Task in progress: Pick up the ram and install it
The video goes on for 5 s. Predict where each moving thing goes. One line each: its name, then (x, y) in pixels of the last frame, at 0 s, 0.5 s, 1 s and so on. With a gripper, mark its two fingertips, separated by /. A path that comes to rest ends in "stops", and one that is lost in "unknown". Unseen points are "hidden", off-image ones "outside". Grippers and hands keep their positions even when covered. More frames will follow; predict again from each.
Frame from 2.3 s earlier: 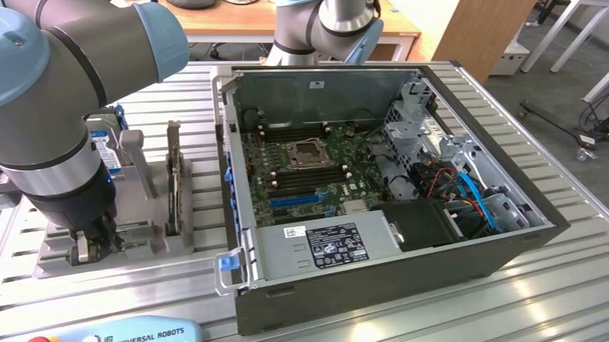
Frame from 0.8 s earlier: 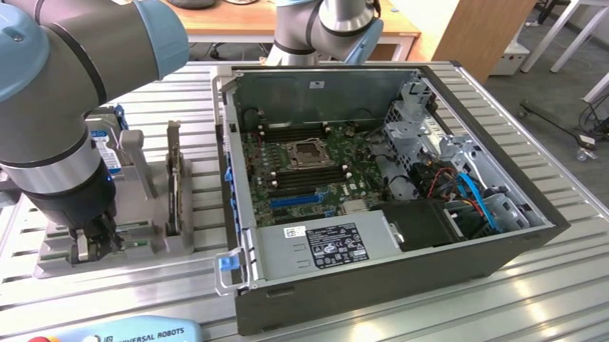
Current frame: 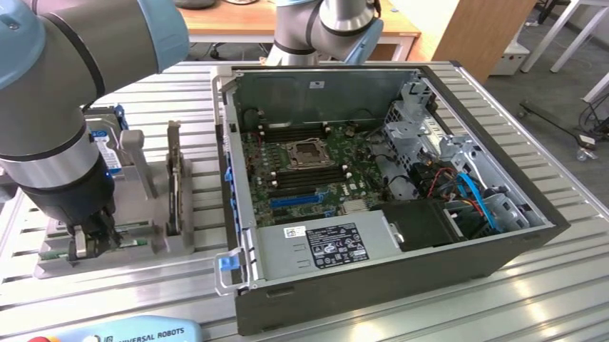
green RAM stick: (92, 250) (92, 247) (90, 245) (88, 242) (86, 237) (83, 232) (80, 227) (77, 222) (74, 216) (70, 210) (65, 202)
gripper: (111, 244)/(110, 245) (110, 241)/(110, 242) (109, 239)/(109, 240) (107, 235)/(107, 236) (105, 231)/(105, 232) (103, 226)/(103, 227) (101, 221)/(101, 222) (98, 216)/(98, 217) (95, 210)/(95, 211) (92, 203)/(92, 204) (89, 196)/(88, 197)

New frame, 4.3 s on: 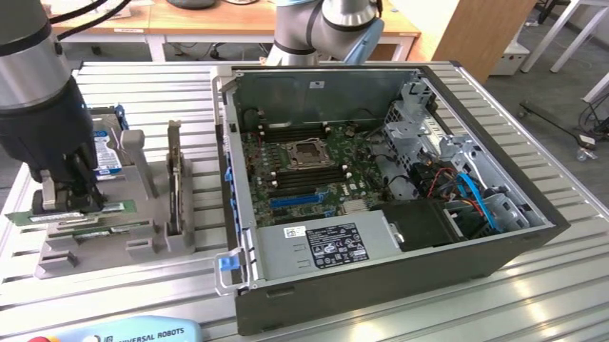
green RAM stick: (71, 213) (67, 205) (62, 197) (58, 189) (53, 181) (50, 175) (47, 169) (44, 163) (42, 159) stops
gripper: (93, 206)/(93, 207) (90, 199)/(90, 200) (86, 192)/(86, 193) (83, 185)/(82, 186) (78, 178)/(78, 179) (74, 170)/(74, 171) (70, 163)/(70, 164) (66, 156)/(66, 157) (64, 152)/(63, 153) stops

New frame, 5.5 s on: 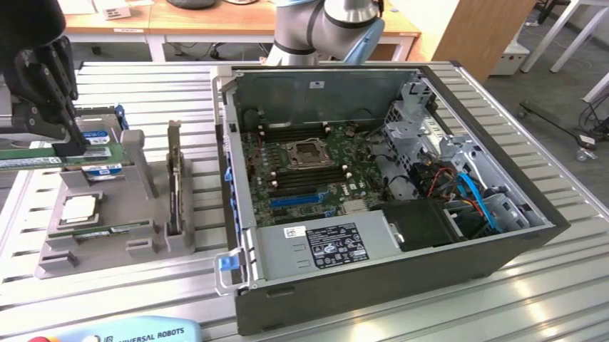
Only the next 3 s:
green RAM stick: (49, 157) (61, 156) (76, 155) (92, 154) (108, 152) (124, 151) (141, 150)
gripper: (74, 150)/(73, 151) (86, 149)/(86, 150) (101, 148)/(101, 149) (117, 147)/(116, 148) (133, 146)/(133, 146) (150, 144)/(150, 145) (165, 143)/(165, 144)

